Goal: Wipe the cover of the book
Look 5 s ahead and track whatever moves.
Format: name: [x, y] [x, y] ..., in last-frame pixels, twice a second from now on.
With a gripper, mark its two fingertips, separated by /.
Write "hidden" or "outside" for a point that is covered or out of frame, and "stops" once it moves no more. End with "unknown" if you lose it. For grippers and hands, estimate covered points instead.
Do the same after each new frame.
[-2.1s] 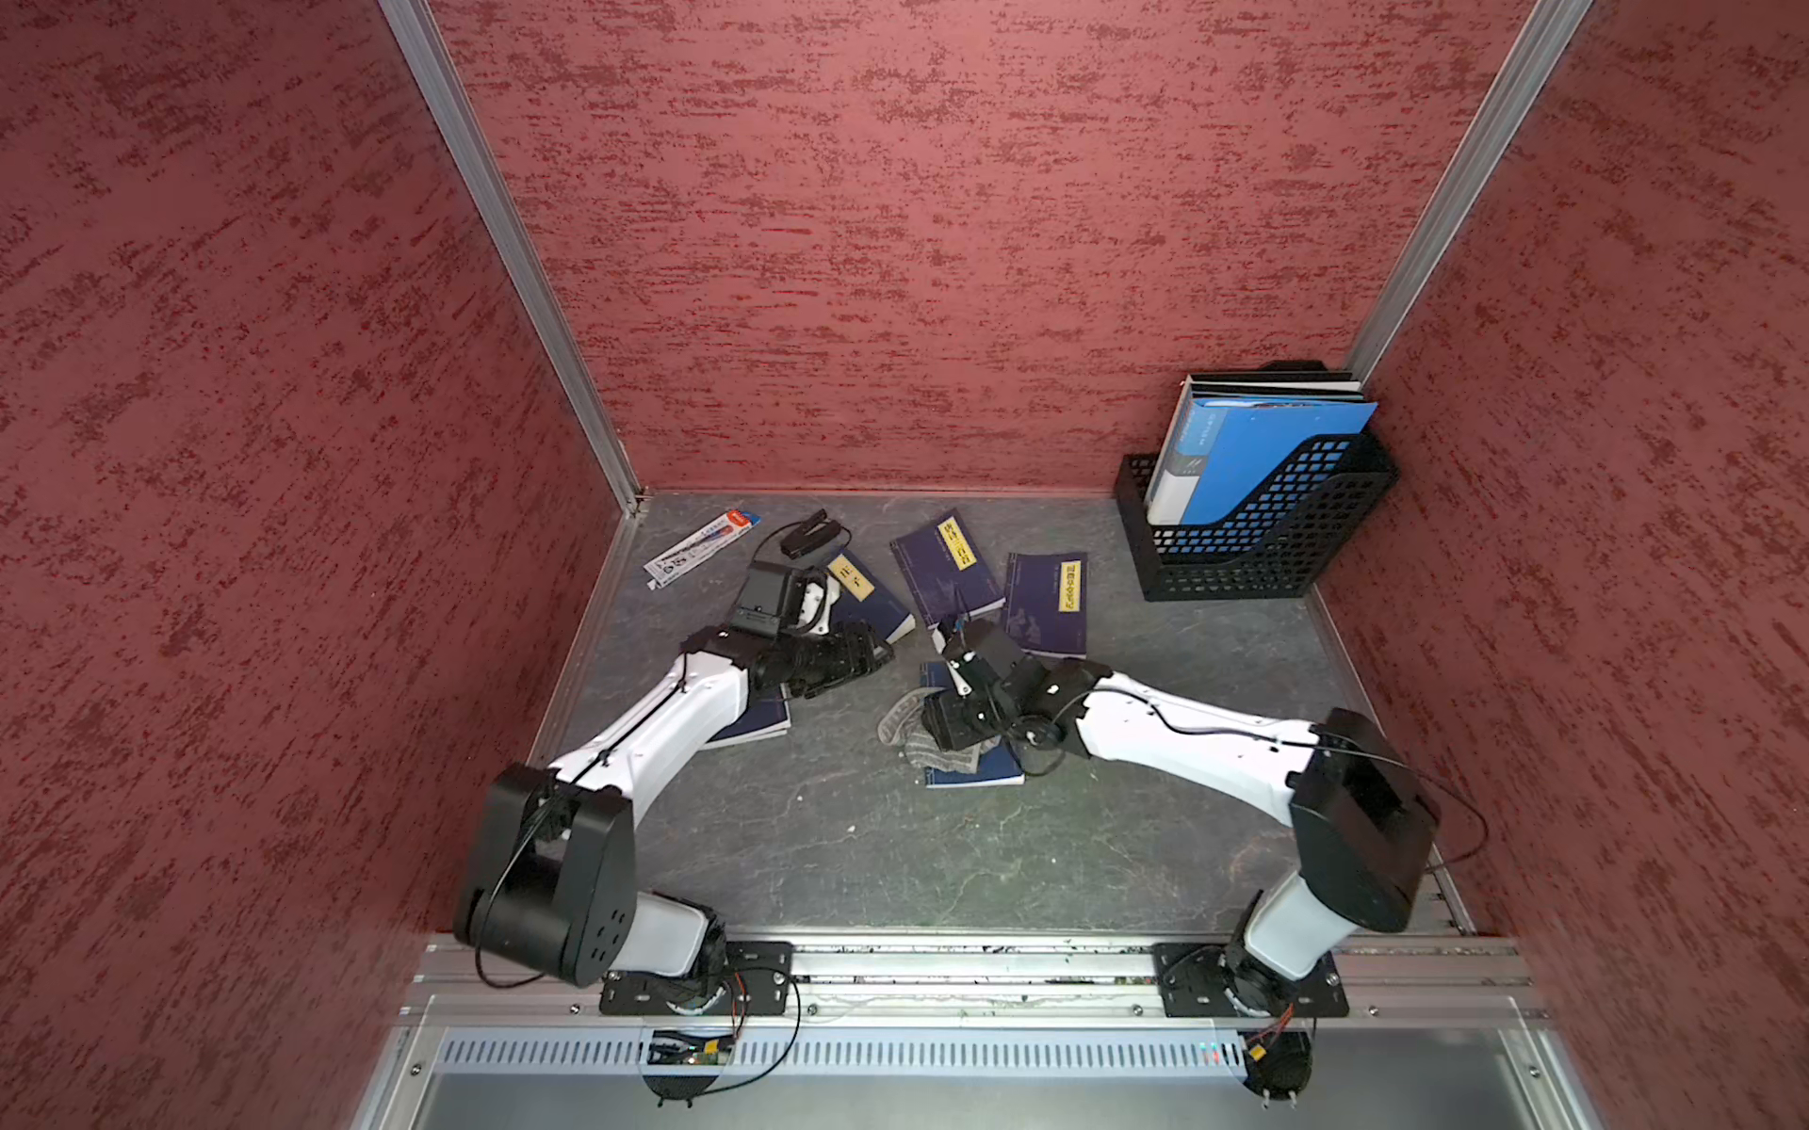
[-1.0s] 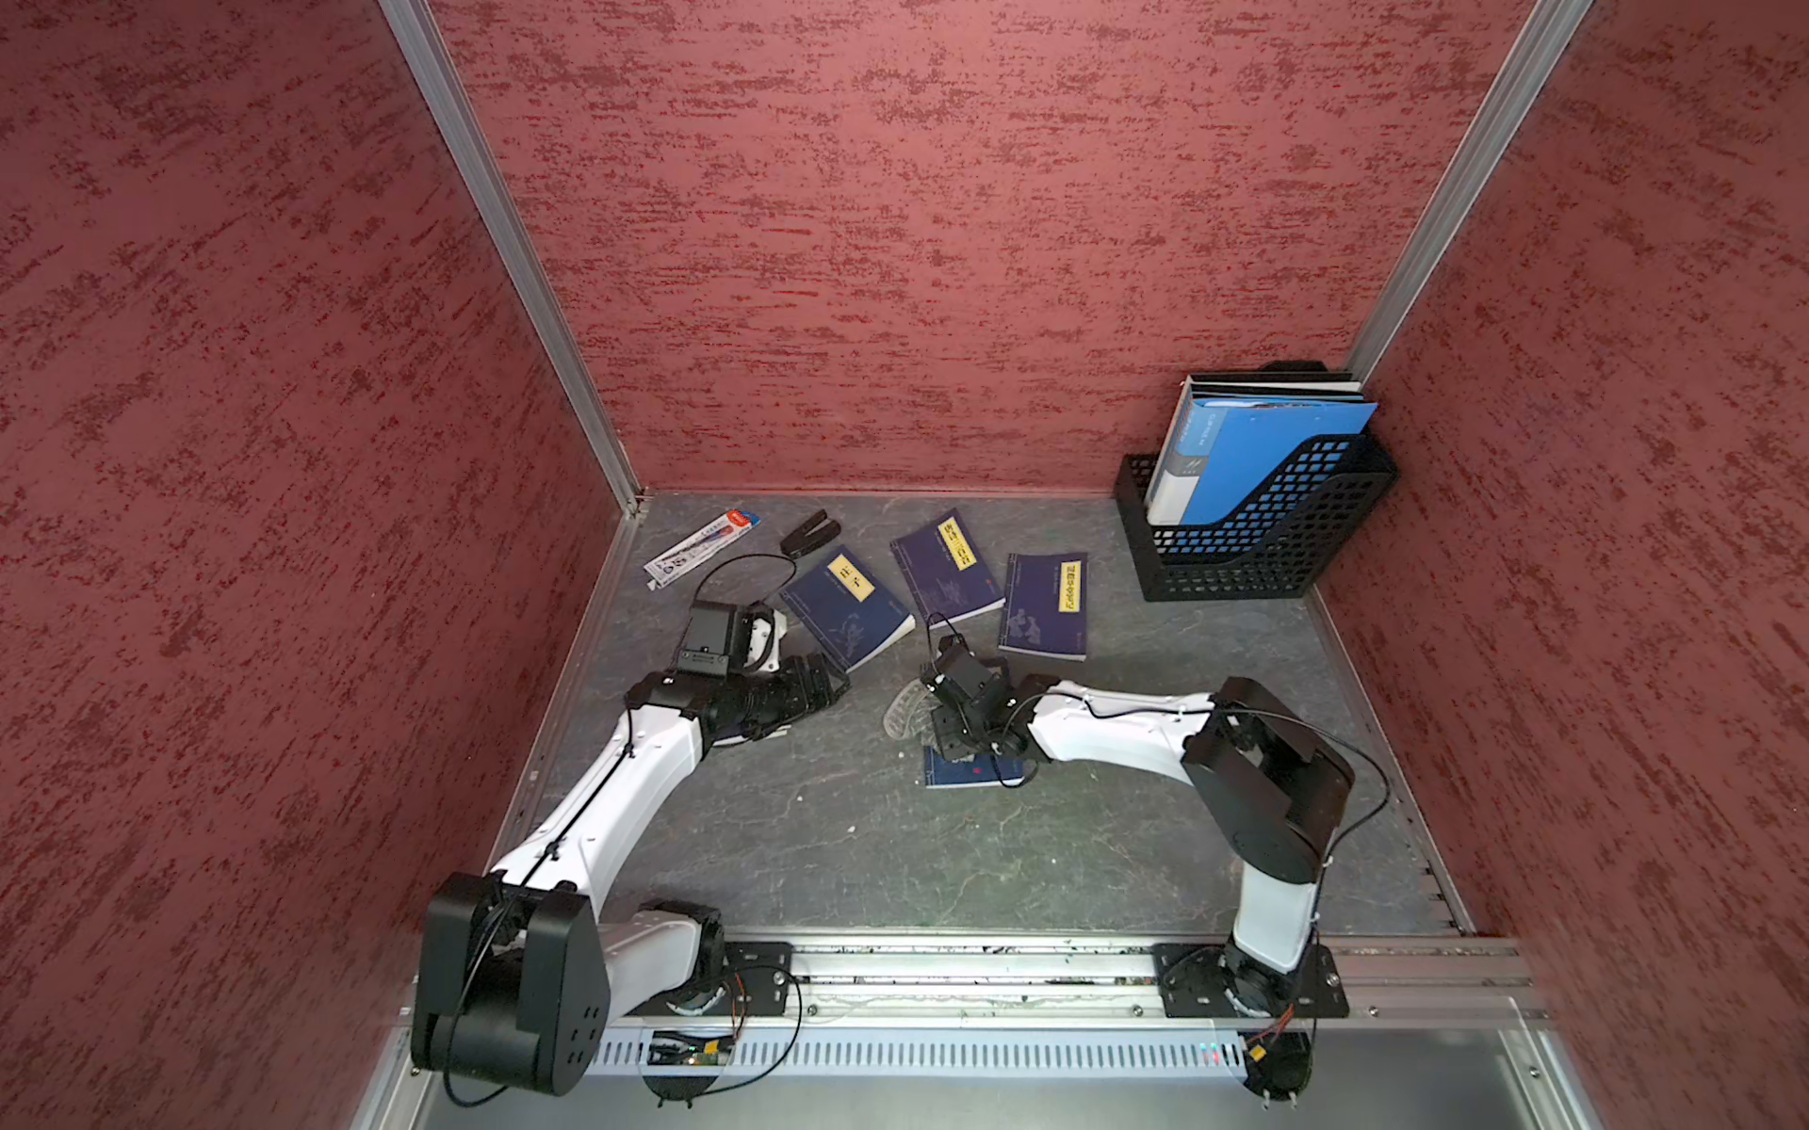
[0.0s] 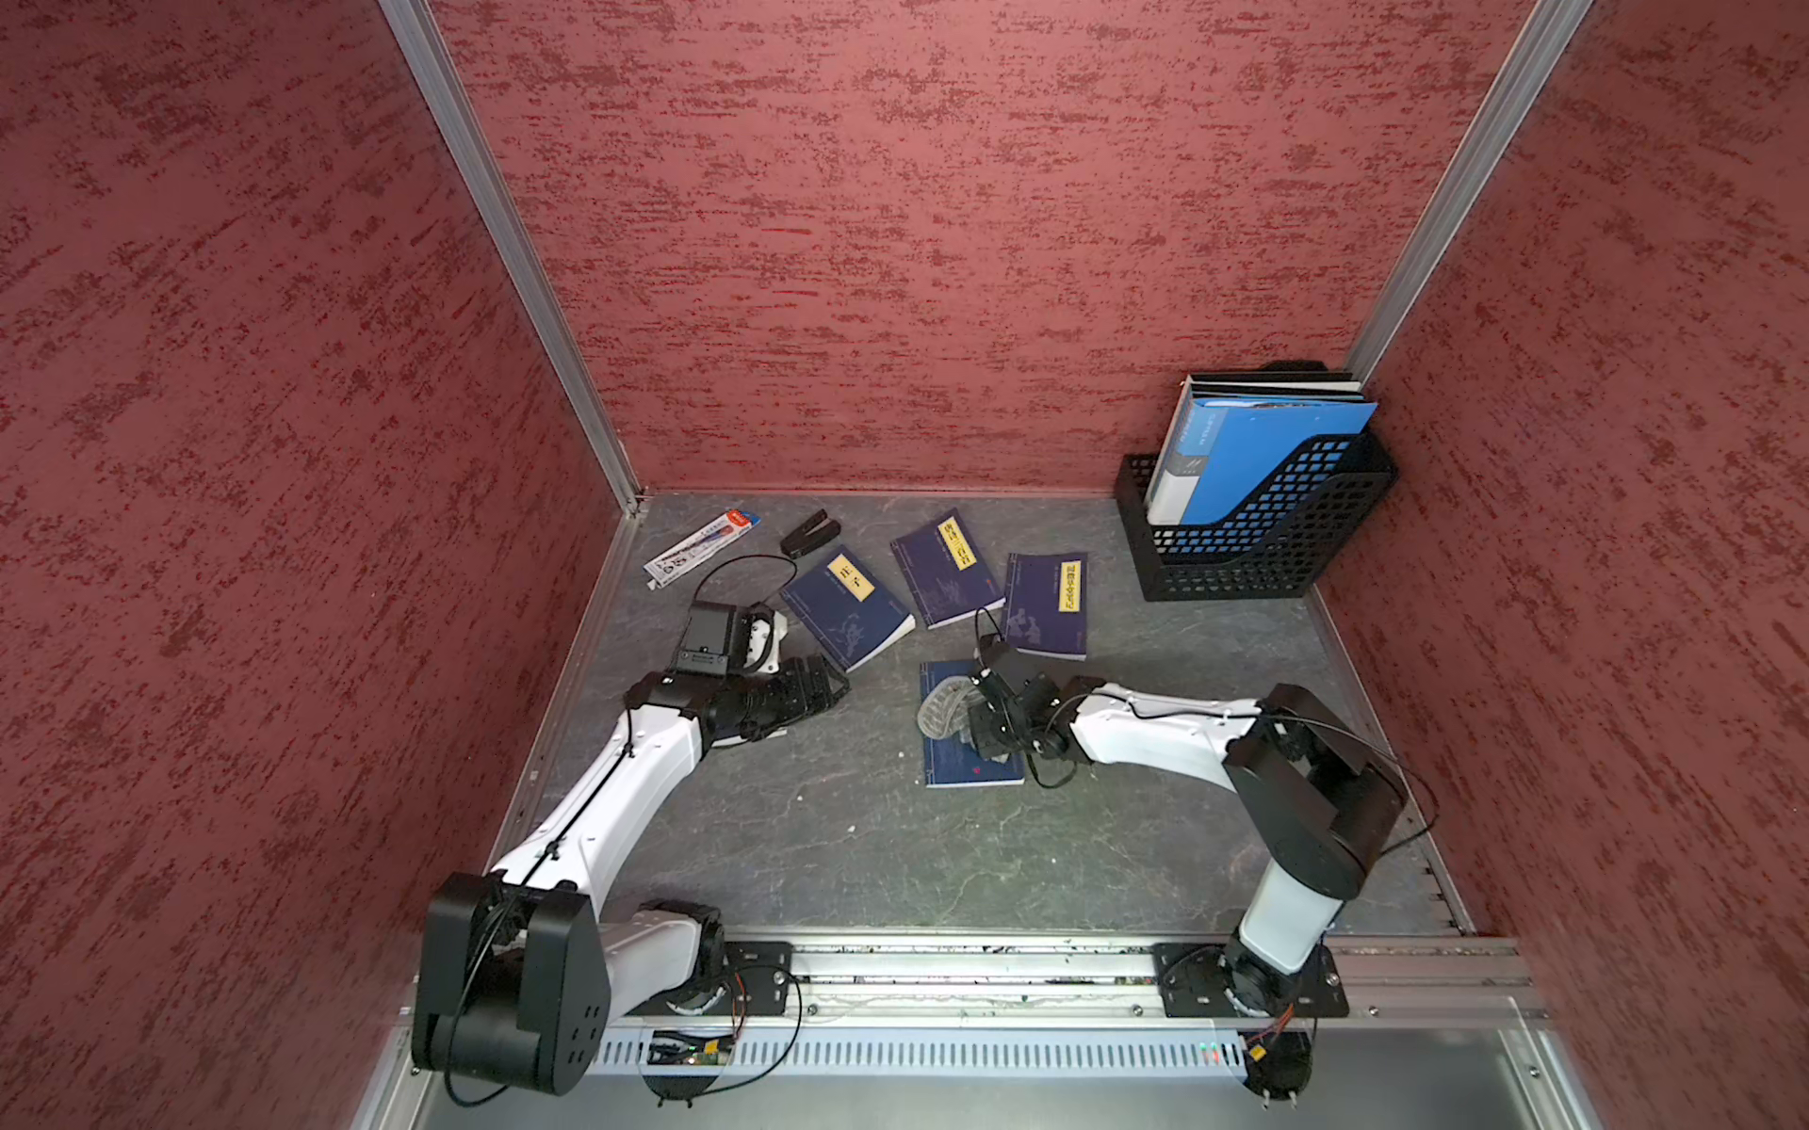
gray cloth: [953, 709] [955, 667] [955, 737] [955, 669] [962, 707] [961, 725] [949, 693] [935, 702] [920, 730] [916, 754] [904, 704]
robot's left gripper: [799, 708]/[847, 686] [798, 706]/[847, 684] [796, 699]/[846, 678] [793, 701]/[843, 679] [794, 698]/[843, 676] [793, 699]/[843, 677] [791, 696]/[841, 674] [788, 696]/[840, 674] [781, 698]/[834, 675] [773, 694]/[828, 670] [762, 690]/[819, 664]
robot's right gripper: [989, 723]/[991, 722] [986, 683]/[989, 683] [991, 755]/[993, 754] [987, 669]/[990, 669] [1002, 730]/[1004, 730] [1000, 766]/[1002, 766] [973, 678]/[975, 678] [964, 763]/[965, 762] [952, 682]/[953, 682] [951, 766]/[953, 765] [933, 693]/[935, 693]

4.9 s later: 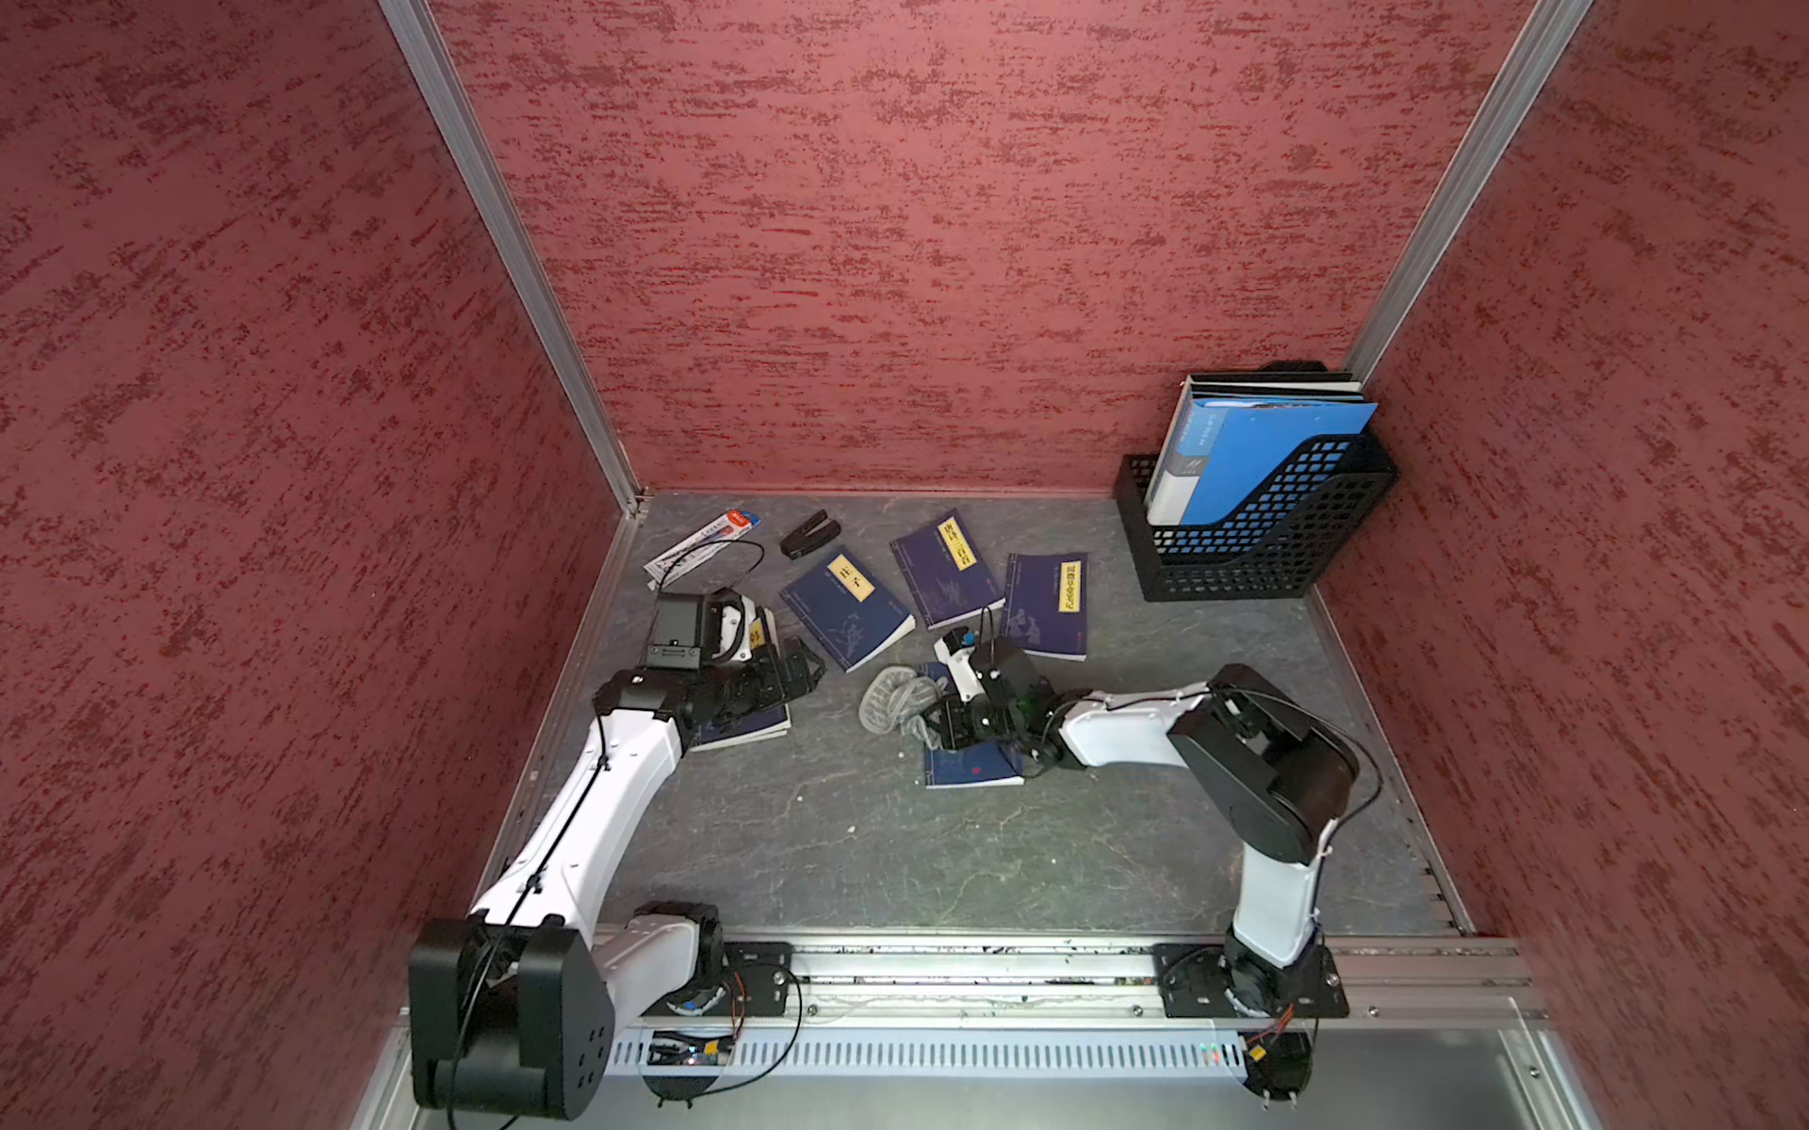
gray cloth: [902, 701] [911, 717] [911, 702] [907, 678] [918, 693] [929, 709] [943, 698] [968, 747] [986, 726] [1034, 691] [1081, 657]
robot's left gripper: [765, 692]/[822, 666] [758, 688]/[816, 661] [759, 690]/[816, 663] [758, 691]/[815, 664] [752, 692]/[809, 664] [753, 695]/[810, 666] [753, 697]/[809, 668] [766, 696]/[821, 666] [812, 698]/[870, 678] [835, 706]/[895, 690] [860, 705]/[920, 693]
robot's right gripper: [932, 713]/[934, 712] [943, 712]/[945, 711] [943, 771]/[945, 771] [935, 689]/[936, 689] [948, 691]/[950, 691] [969, 769]/[971, 768] [964, 664]/[966, 663] [997, 766]/[999, 765] [998, 696]/[1000, 696] [1028, 666]/[1031, 666] [1104, 649]/[1119, 650]

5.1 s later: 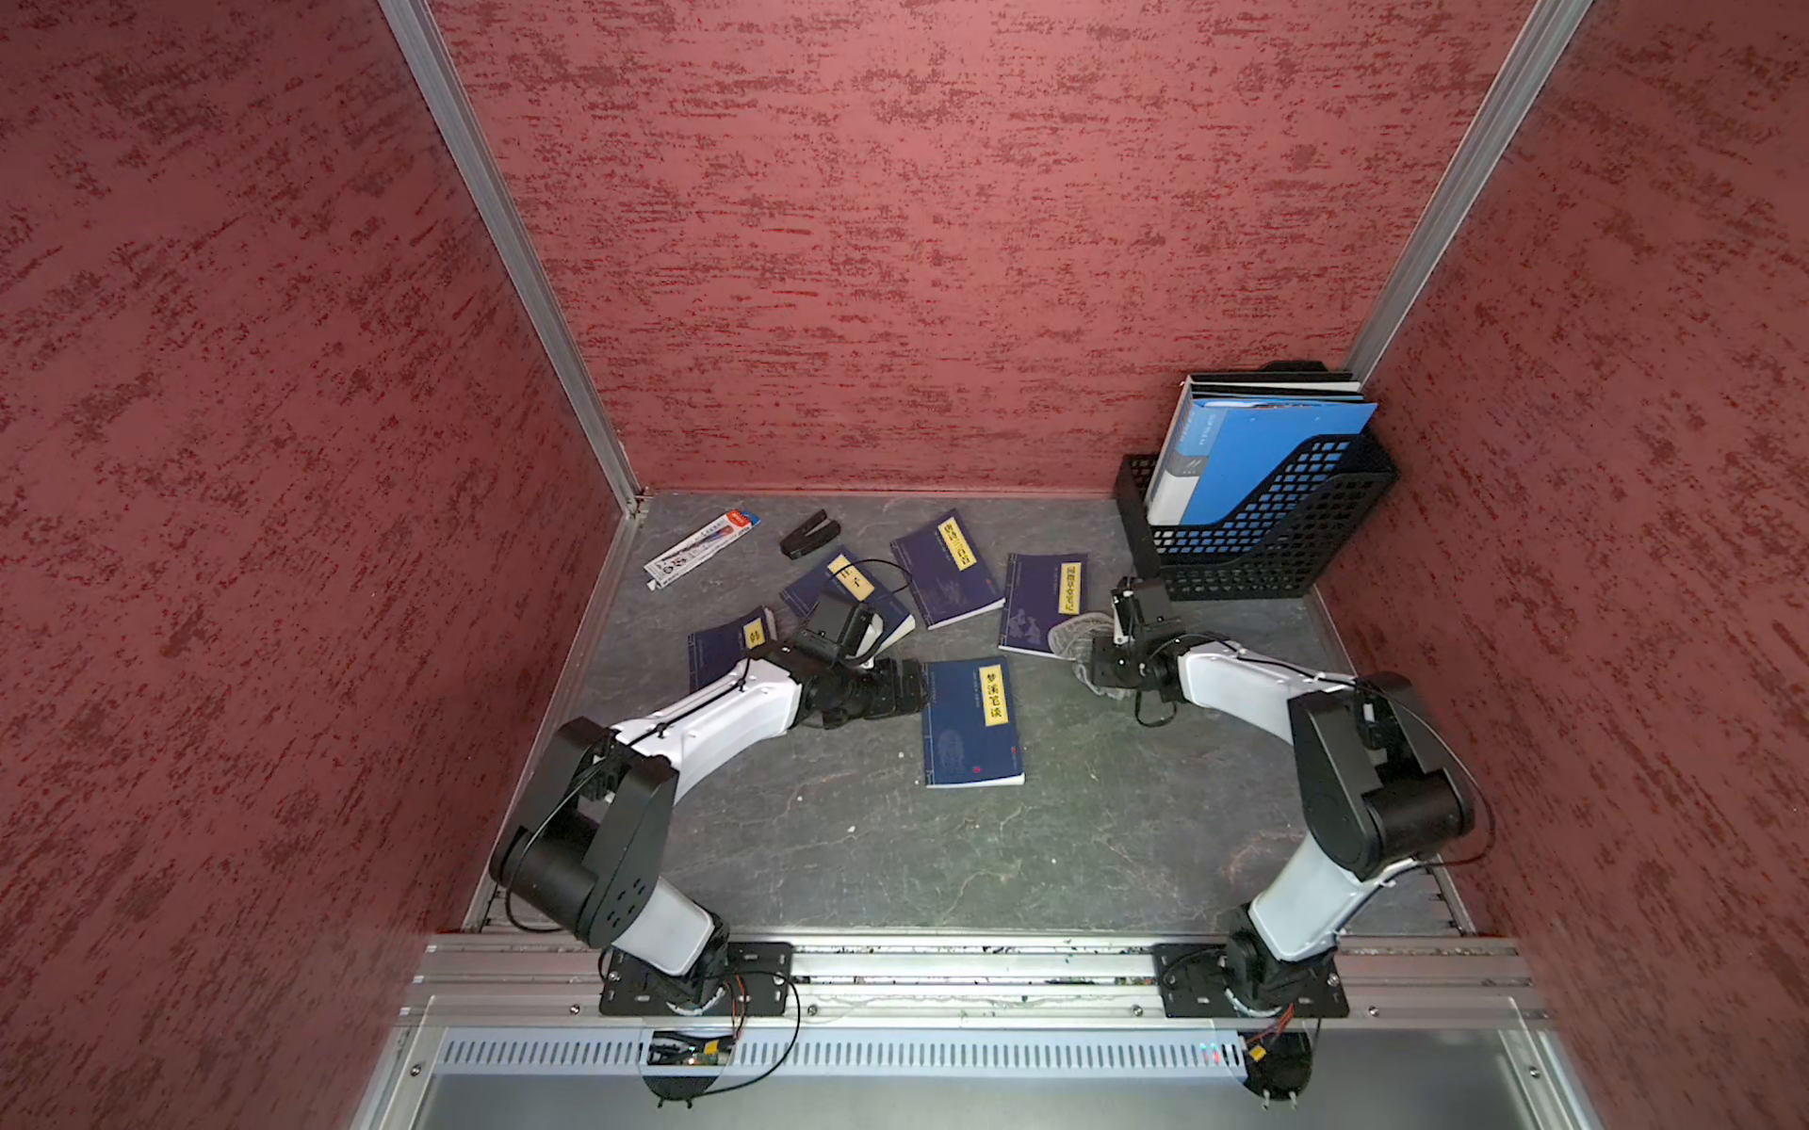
blue book with yellow label: [969, 720] [969, 720] [969, 720] [969, 720] [974, 720] [979, 720] [982, 716] [981, 709] [978, 708] [959, 696] [859, 650]
robot's left gripper: [869, 707]/[929, 696] [891, 712]/[951, 704] [905, 718]/[957, 709] [919, 726]/[963, 716] [927, 725]/[968, 712] [933, 726]/[967, 712] [938, 715]/[965, 703] [941, 704]/[967, 694] [947, 717]/[965, 707] [941, 713]/[943, 711] [826, 665]/[829, 663]
robot's right gripper: [1102, 659]/[1122, 661] [1106, 642]/[1150, 644] [1029, 709]/[1064, 707] [1011, 726]/[1035, 726] [1015, 736]/[1028, 736] [1011, 737]/[1023, 736] [1010, 735]/[1023, 735] [1008, 731]/[1021, 730] [1005, 728]/[1018, 728] [998, 727]/[1021, 726] [979, 698]/[1017, 692]

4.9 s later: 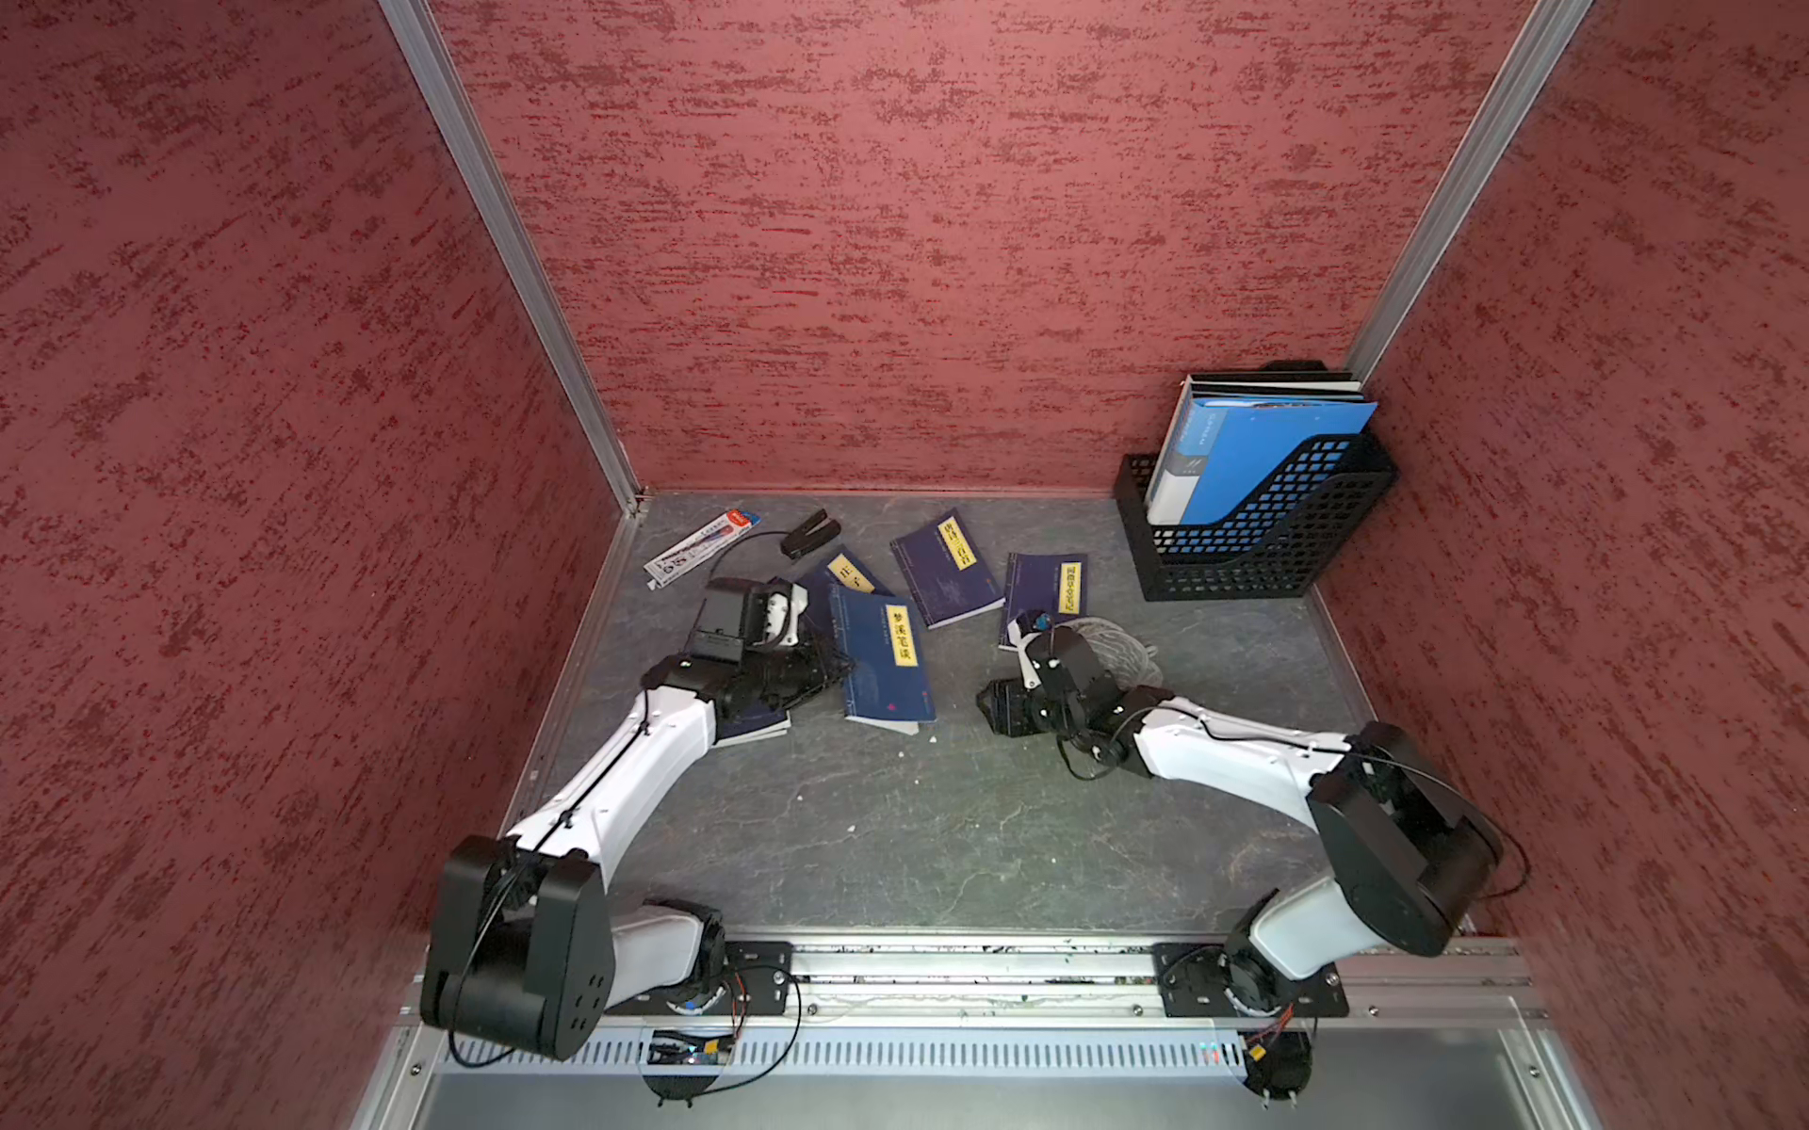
blue book with yellow label: [882, 655] [769, 630] [718, 646] [720, 655] [730, 664] [739, 672] stops
robot's left gripper: [851, 667]/[854, 665] [735, 646]/[738, 643] [690, 655]/[692, 651] [687, 663]/[689, 659] [700, 672]/[703, 669] [701, 675]/[704, 673] [708, 677]/[711, 675] [690, 689]/[714, 676] [688, 663]/[745, 643] [740, 677]/[798, 667] [738, 709]/[798, 704]

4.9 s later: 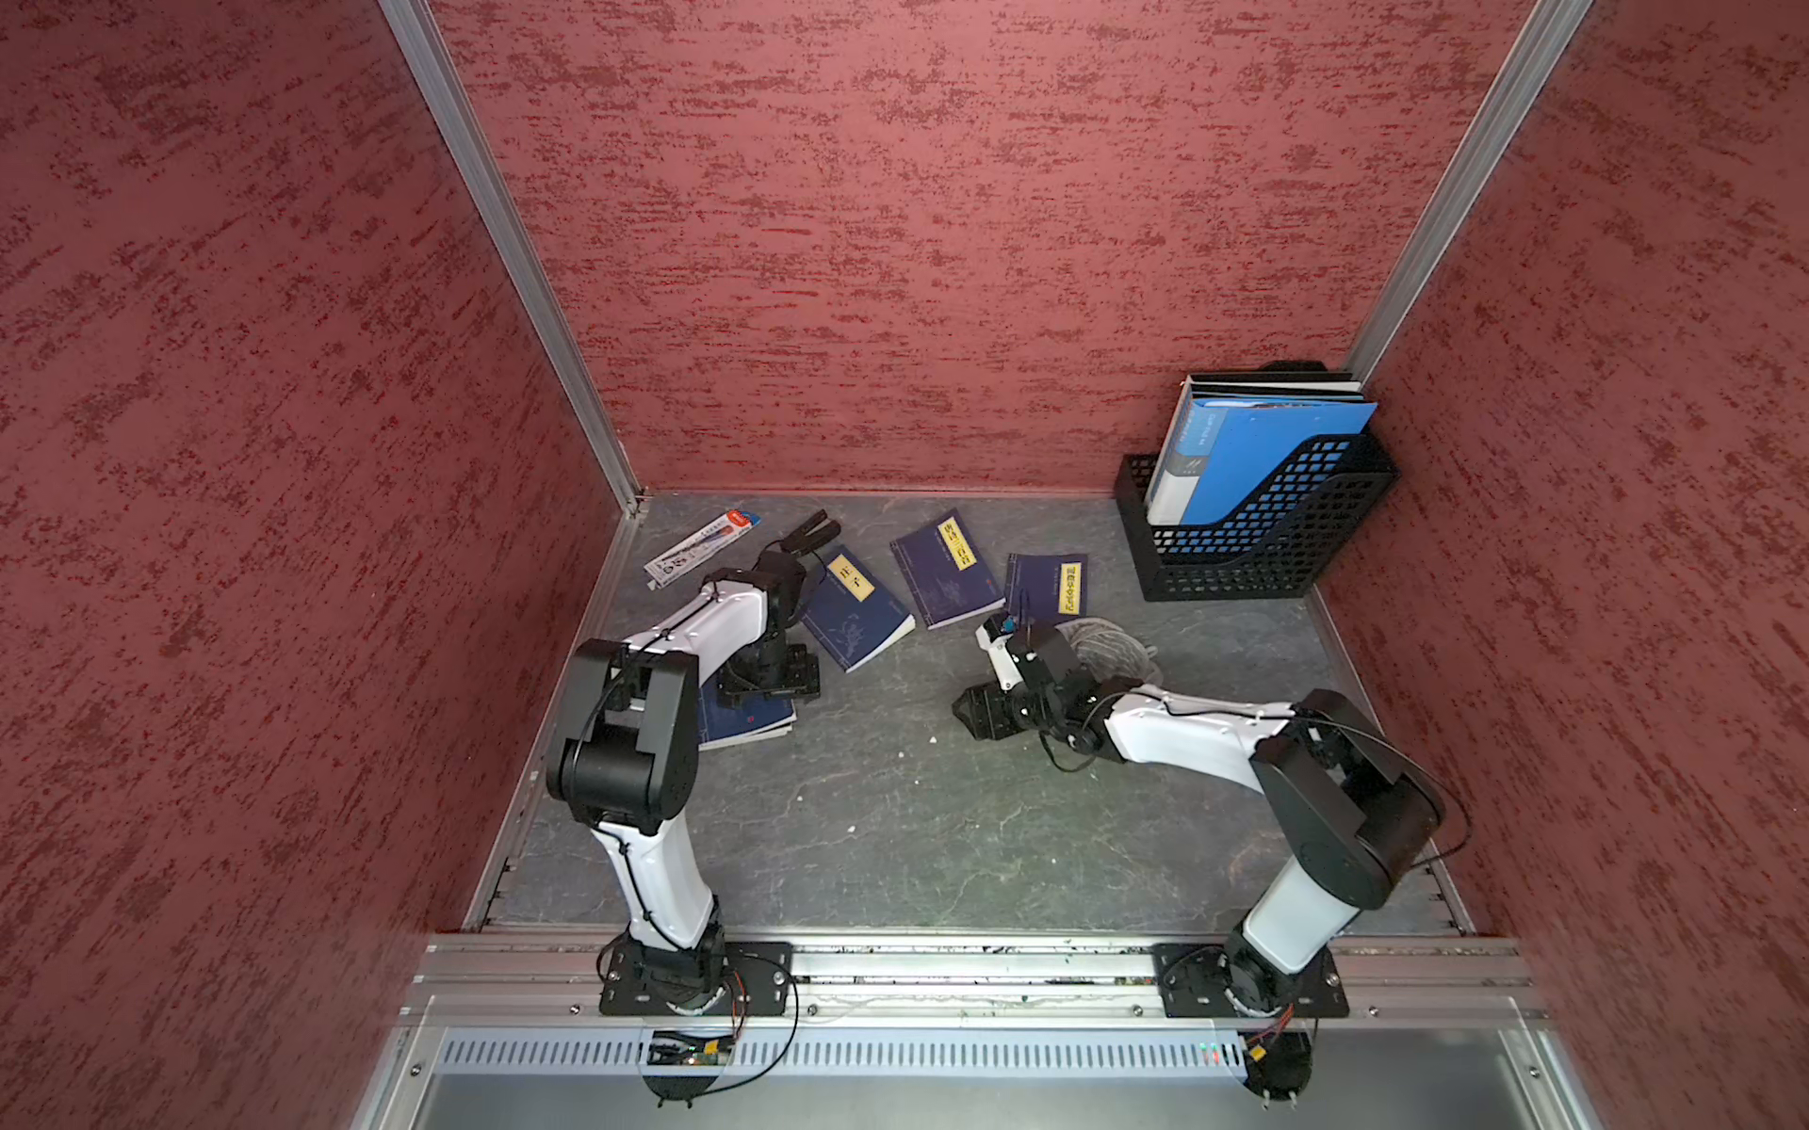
gray cloth: [1108, 661] [1108, 661] [1108, 661] [1108, 661] [1108, 661] [1108, 661] [1108, 661] [1108, 661] [1108, 661] [1111, 664] [1125, 694]
robot's left gripper: [742, 706]/[802, 700] [731, 715]/[792, 709] [730, 721]/[791, 714] [726, 724]/[788, 716] [727, 724]/[789, 716] [774, 637]/[829, 621] [856, 647]/[908, 638] [949, 641]/[990, 634] [984, 633]/[1015, 626] [1004, 638]/[1016, 634] [1012, 653]/[1016, 651]
robot's right gripper: [956, 706]/[994, 694] [956, 707]/[994, 694] [955, 707]/[993, 695] [953, 710]/[991, 697] [951, 710]/[989, 698] [961, 704]/[1001, 692] [1045, 603]/[1092, 601] [1070, 558]/[1108, 559] [1066, 565]/[1098, 564] [1068, 582]/[1090, 582] [1076, 625]/[1095, 626]

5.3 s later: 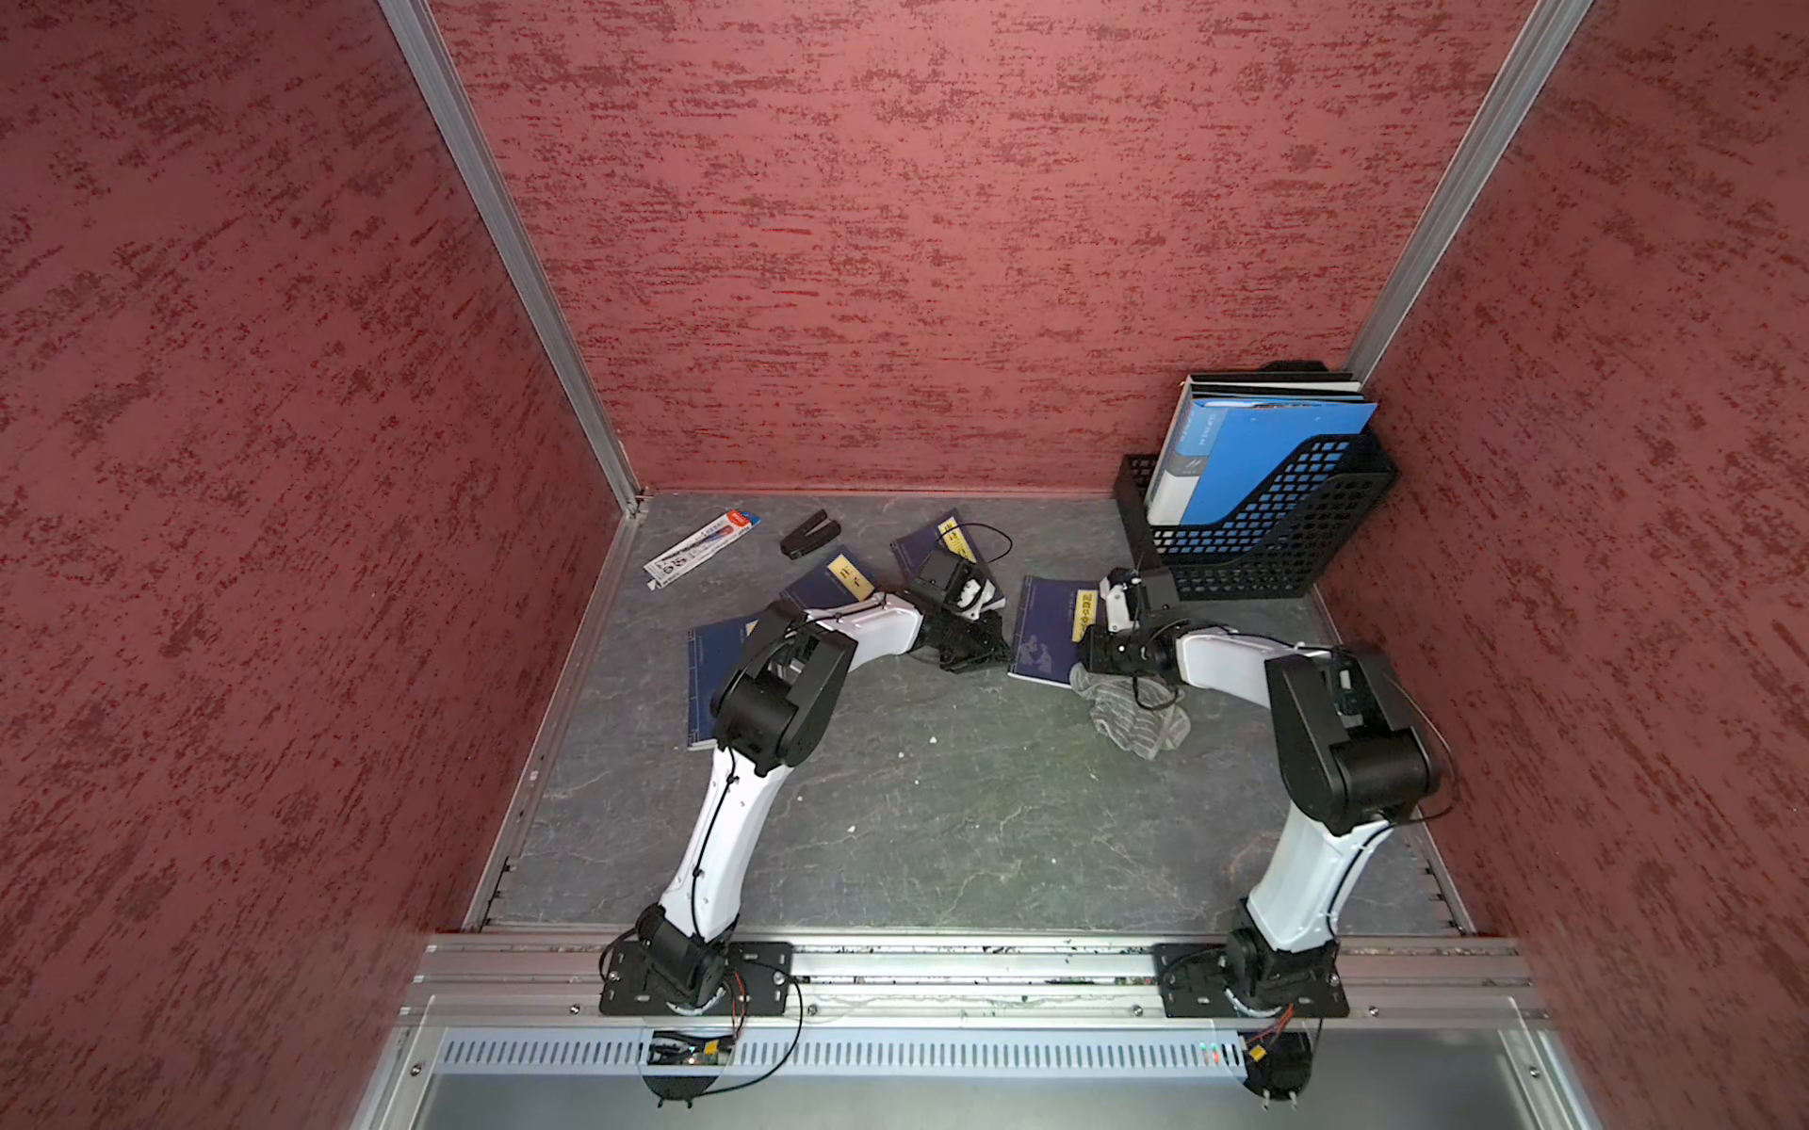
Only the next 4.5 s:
gray cloth: [1134, 712] [1131, 757] [1122, 766] [1122, 766] [1123, 764] [1115, 750] [1068, 717] [1022, 688] [1014, 720] [1005, 714]
purple book with yellow label: [1054, 630] [1020, 700] [998, 732] stops
robot's left gripper: [1012, 661]/[1015, 659] [983, 760]/[986, 759] [955, 761]/[973, 759] [926, 745]/[963, 742] [922, 741]/[959, 738] [917, 734]/[952, 730] [911, 726]/[946, 721] [880, 713]/[930, 707] [840, 711]/[898, 699] [824, 704]/[882, 690]
robot's right gripper: [1078, 650]/[1097, 651] [1045, 722]/[1065, 722] [1032, 729]/[1070, 726] [1097, 732]/[1156, 741] [1098, 754]/[1165, 765] [1117, 745]/[1141, 750] [1089, 693]/[1097, 694] [1022, 680]/[1028, 680] [1015, 704]/[1019, 704] [1014, 736]/[1018, 736]

